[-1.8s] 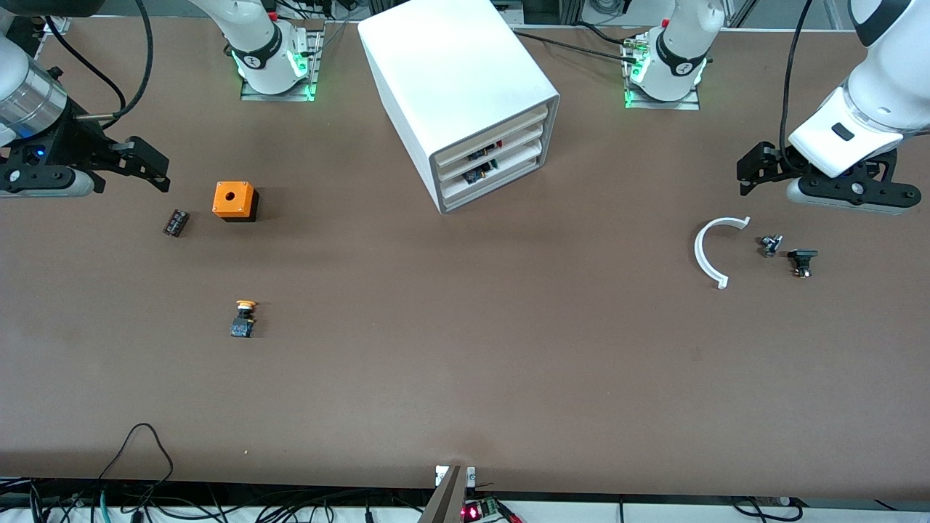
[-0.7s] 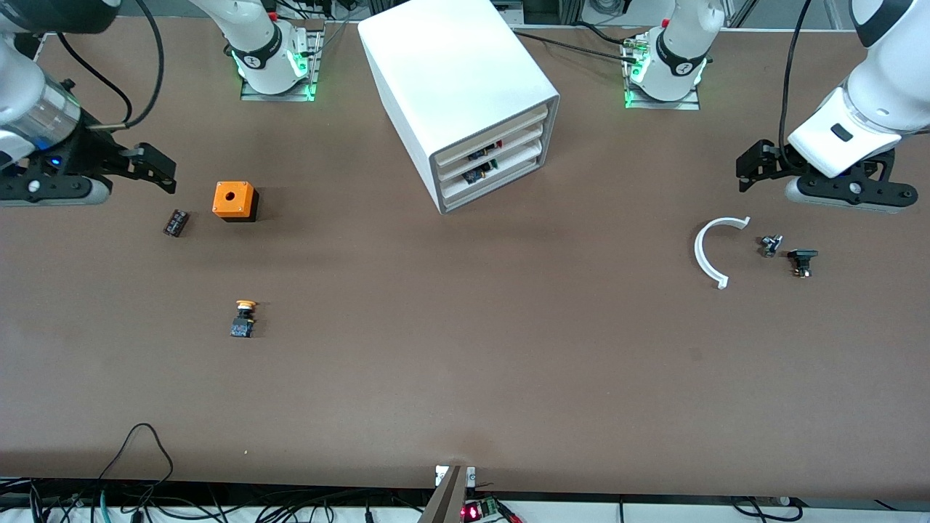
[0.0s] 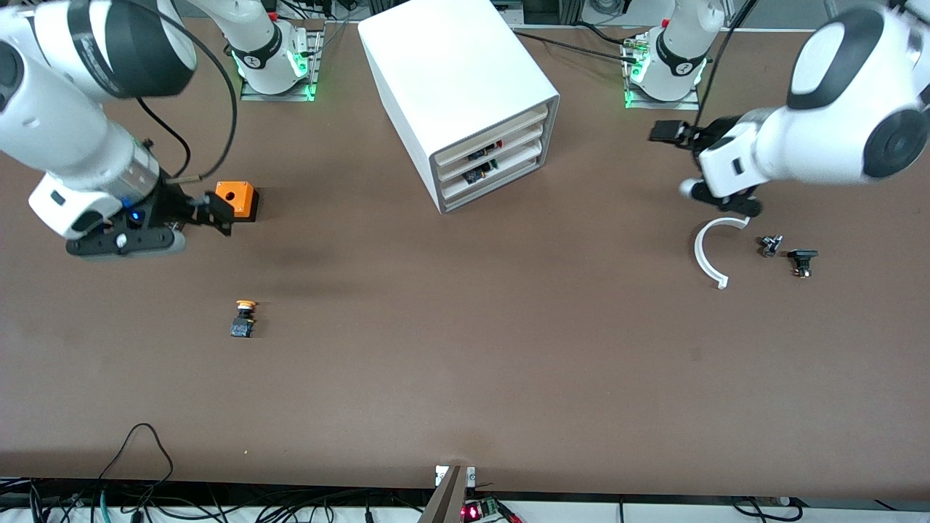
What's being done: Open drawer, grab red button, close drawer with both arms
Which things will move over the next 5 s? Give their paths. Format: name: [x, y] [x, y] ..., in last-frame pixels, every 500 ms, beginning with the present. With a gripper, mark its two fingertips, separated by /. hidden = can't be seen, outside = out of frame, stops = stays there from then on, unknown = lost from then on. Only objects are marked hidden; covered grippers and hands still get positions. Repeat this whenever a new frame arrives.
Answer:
red push button: [485, 150] [485, 150] [485, 150] [485, 150] [485, 150] [485, 150] [485, 150] [487, 151] [500, 170] [518, 202] [525, 214]
white drawer: [474, 121] [474, 121] [474, 121] [474, 121] [474, 121] [474, 121] [474, 121] [475, 123] [487, 142] [504, 171] [511, 183]
robot's left gripper: [652, 135]/[694, 149] [588, 159]/[615, 180] [538, 181]/[554, 206] [513, 180]/[524, 203] [499, 165]/[504, 184] [500, 149]/[502, 163] [504, 145]/[505, 154] [504, 144]/[505, 147] [523, 169]/[524, 172] [539, 205]/[540, 209] [559, 216]/[561, 226]
robot's right gripper: [170, 236]/[226, 232] [217, 268]/[269, 272] [265, 273]/[314, 283] [305, 265]/[351, 283] [350, 250]/[392, 275] [382, 241]/[421, 269] [404, 235]/[440, 266] [423, 235]/[456, 267] [435, 236]/[465, 270] [468, 225]/[494, 260] [499, 204]/[523, 238]

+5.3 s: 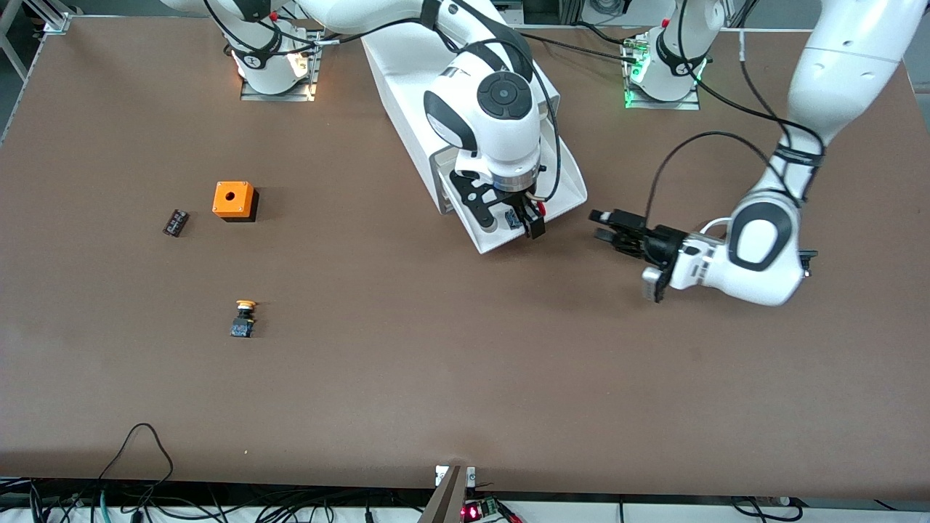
red push button: [525, 214] [525, 214] [522, 215] [510, 223] [475, 239] [401, 273] [338, 308] [305, 324] [285, 330] stops
white drawer: [511, 185] [511, 185] [511, 185] [511, 185] [511, 185] [511, 185] [511, 185] [511, 185] [511, 184] [494, 155] [479, 130]
robot's left gripper: [588, 215]/[592, 231] [655, 220]/[670, 239] [704, 217]/[739, 234] [726, 219]/[772, 228] [721, 241]/[767, 242] [705, 247]/[751, 241] [638, 266]/[679, 252] [571, 260]/[607, 242] [539, 241]/[574, 222] [506, 214]/[541, 195] [491, 190]/[526, 173]
robot's right gripper: [507, 200]/[529, 233] [507, 202]/[529, 234] [513, 213]/[522, 227] [508, 215]/[519, 229] [462, 239]/[478, 250] [387, 280]/[406, 286] [311, 321]/[331, 324] [286, 338]/[304, 339] [273, 340]/[290, 340] [279, 338]/[296, 337] [260, 344]/[298, 343]

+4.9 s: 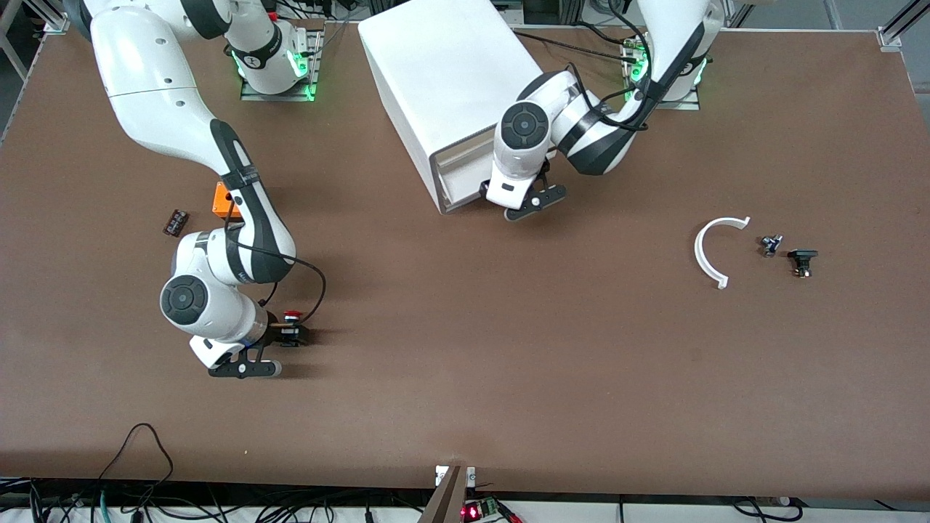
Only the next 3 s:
robot's left gripper: [493, 193]/[528, 177] [485, 183]/[519, 166] [485, 174]/[519, 157] [499, 188]/[536, 172] [578, 213]/[625, 201] [689, 187]/[744, 191] [775, 186]/[837, 194]
robot's right gripper: [269, 341]/[300, 340] [231, 353]/[275, 348] [176, 326]/[226, 320] [145, 284]/[197, 279] [98, 235]/[152, 234] [97, 205]/[151, 206] [99, 195]/[154, 195]

